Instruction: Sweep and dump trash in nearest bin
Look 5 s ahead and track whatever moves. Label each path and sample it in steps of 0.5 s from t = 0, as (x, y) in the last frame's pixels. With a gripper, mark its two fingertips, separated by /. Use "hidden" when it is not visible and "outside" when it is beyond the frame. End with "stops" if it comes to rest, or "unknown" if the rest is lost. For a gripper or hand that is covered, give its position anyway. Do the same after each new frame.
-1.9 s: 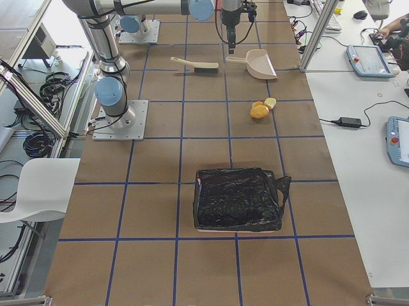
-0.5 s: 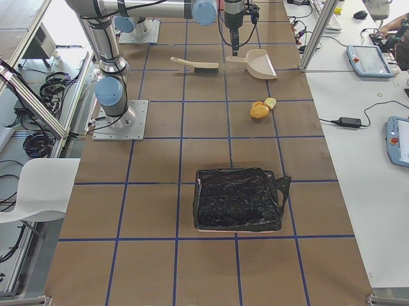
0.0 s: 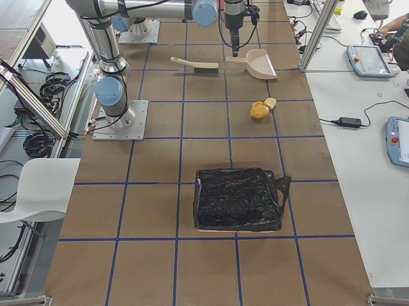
beige hand brush: (197, 66) (197, 66) (197, 66) (197, 66) (197, 67) (196, 68) (201, 60) (205, 52) hidden hidden hidden
robot's left gripper: (188, 22)/(184, 30) (186, 45)/(181, 55) (184, 56)/(178, 65) (183, 59)/(177, 69) (184, 60)/(178, 69) (182, 64)/(180, 66) (184, 63)/(182, 65) (189, 52)/(188, 55) (194, 37)/(194, 39) (212, 15)/(211, 17) (217, 3)/(216, 5)

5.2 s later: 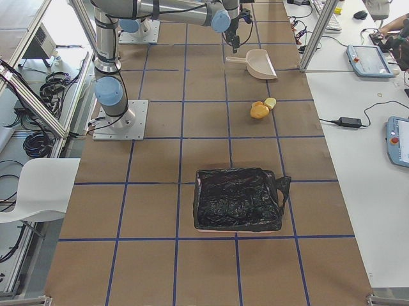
beige dustpan: (258, 64) (258, 64) (258, 64) (258, 64) (258, 64) (258, 64) (258, 64) (258, 64) (261, 65) (264, 66) (267, 69)
robot's right gripper: (228, 43)/(234, 53) (230, 47)/(236, 57) (231, 51)/(235, 61) (231, 53)/(234, 64) (231, 57)/(233, 67) (232, 60)/(234, 67) (233, 59)/(234, 66) (233, 60)/(234, 65) (234, 60)/(235, 63) (239, 57)/(240, 61) (241, 65)/(244, 69)

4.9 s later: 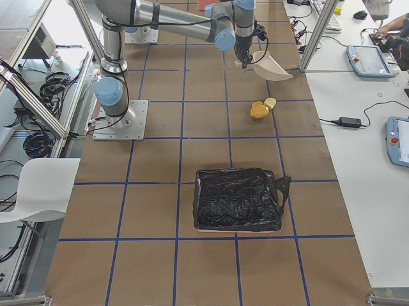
beige hand brush: hidden hidden (229, 9) (238, 28) (247, 47) (251, 66) (247, 82) (248, 87) (248, 93) hidden hidden
beige dustpan: (267, 66) (264, 86) (261, 103) (258, 114) (254, 125) (254, 131) (258, 128) stops
robot's left gripper: outside outside (208, 3)/(207, 6) (214, 21)/(213, 25) (231, 43)/(230, 47) (234, 65)/(234, 69) (229, 82)/(229, 85) (229, 89)/(229, 93) (227, 93)/(228, 96) (225, 97)/(227, 100) (225, 99)/(227, 102)
robot's right gripper: (242, 64)/(244, 67) (239, 81)/(243, 85) (240, 116)/(246, 120) (248, 136)/(255, 138) (255, 145)/(262, 144) (258, 149)/(265, 149) (259, 147)/(266, 148) stops

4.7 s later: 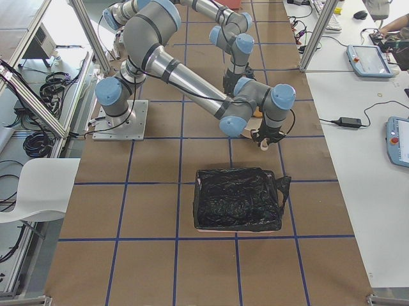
robot's left gripper: (225, 98)/(227, 101) (225, 99)/(227, 103) (227, 101)/(228, 104) (227, 102)/(228, 106) (225, 102)/(227, 106) (227, 102)/(228, 106) (229, 102)/(230, 105) (231, 101)/(232, 105) stops

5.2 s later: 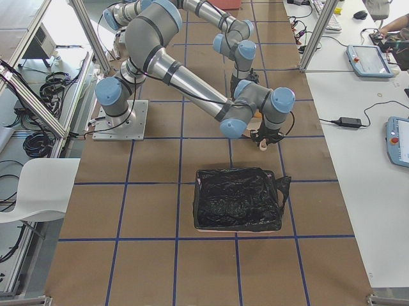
beige hand brush: hidden hidden hidden (249, 103) (244, 101) (239, 99) (244, 95) (251, 91) (258, 87) (254, 93) (250, 98)
round orange bun: (259, 112) hidden hidden hidden hidden (255, 119) hidden hidden hidden hidden hidden
robot's left gripper: (232, 102)/(233, 105) (230, 100)/(231, 103) (228, 99)/(229, 103) (228, 100)/(228, 103) (226, 105)/(224, 108) (226, 100)/(223, 102) (231, 83)/(229, 86) (239, 86)/(241, 89) (240, 91)/(242, 93) (238, 93)/(238, 96) (231, 99)/(231, 102)

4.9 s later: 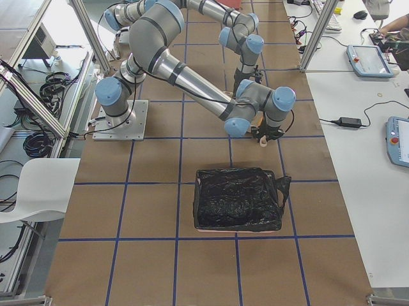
beige hand brush: (250, 98) hidden hidden hidden (210, 54) (208, 55) (203, 58) (199, 61) (197, 62) stops
beige dustpan: (260, 122) (260, 122) (260, 122) (260, 122) (260, 121) (265, 120) (272, 118) (280, 117) (281, 122) (278, 131) (266, 150)
round orange bun: hidden hidden (257, 118) (257, 118) (257, 118) (262, 117) (272, 115) (281, 114) (279, 121) (271, 134) (255, 154)
pale yellow food chunk: hidden hidden hidden hidden hidden hidden hidden (290, 99) (284, 107) (275, 119) (259, 139)
small yellow-orange food piece: hidden hidden hidden hidden hidden hidden hidden (281, 101) (274, 109) (264, 121) (247, 141)
robot's left gripper: (232, 98)/(232, 101) (223, 104)/(222, 107) (221, 98)/(219, 101) (219, 78)/(218, 81) (202, 55)/(201, 59) (183, 51)/(182, 54) (178, 58)/(178, 61) (180, 59)/(180, 62) stops
robot's right gripper: (259, 141)/(265, 142) (259, 141)/(265, 142) (259, 141)/(265, 141) (259, 141)/(265, 141) (259, 140)/(266, 140) (260, 137)/(267, 138) (262, 137)/(269, 138) (263, 135)/(270, 137) (259, 137)/(267, 140) (251, 155)/(258, 159) (229, 183)/(237, 188)

